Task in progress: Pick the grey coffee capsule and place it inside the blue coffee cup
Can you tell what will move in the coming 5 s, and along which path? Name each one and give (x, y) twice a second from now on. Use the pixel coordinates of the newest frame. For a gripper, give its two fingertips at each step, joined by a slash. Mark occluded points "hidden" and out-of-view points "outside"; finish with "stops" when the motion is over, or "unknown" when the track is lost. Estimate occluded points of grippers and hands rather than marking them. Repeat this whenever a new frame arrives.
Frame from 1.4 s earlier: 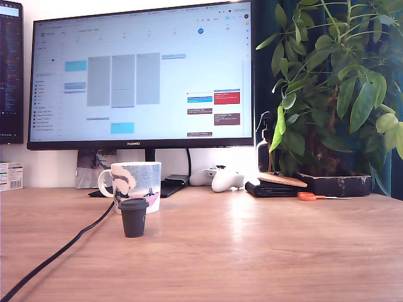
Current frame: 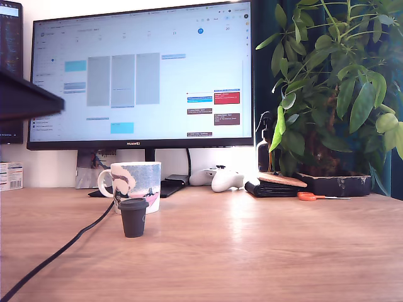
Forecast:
grey coffee capsule: (133, 218) (133, 218) (133, 218) (131, 217) (128, 216) (128, 216) (128, 216) (128, 216) (127, 216) (131, 208) (131, 173)
gripper: (62, 104)/(64, 102) (114, 164)/(132, 159) (130, 212)/(162, 207) (133, 219)/(156, 218) (177, 145)/(182, 143) (168, 178)/(180, 173) (132, 189)/(162, 181) (125, 197)/(158, 191) (123, 221)/(154, 218) (134, 217)/(149, 215) (172, 166)/(185, 159)

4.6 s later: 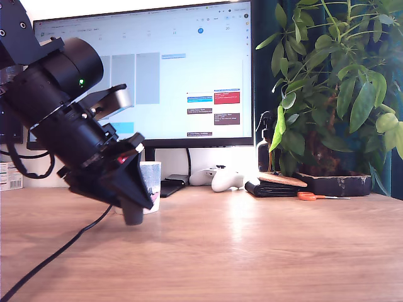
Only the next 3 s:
grey coffee capsule: (132, 206) (131, 164) (123, 133) (123, 137) hidden hidden hidden
gripper: (140, 213)/(155, 210) (176, 140)/(188, 134) (129, 137)/(142, 134) (128, 143)/(142, 139) (125, 148)/(145, 142) (88, 88)/(93, 87) unknown

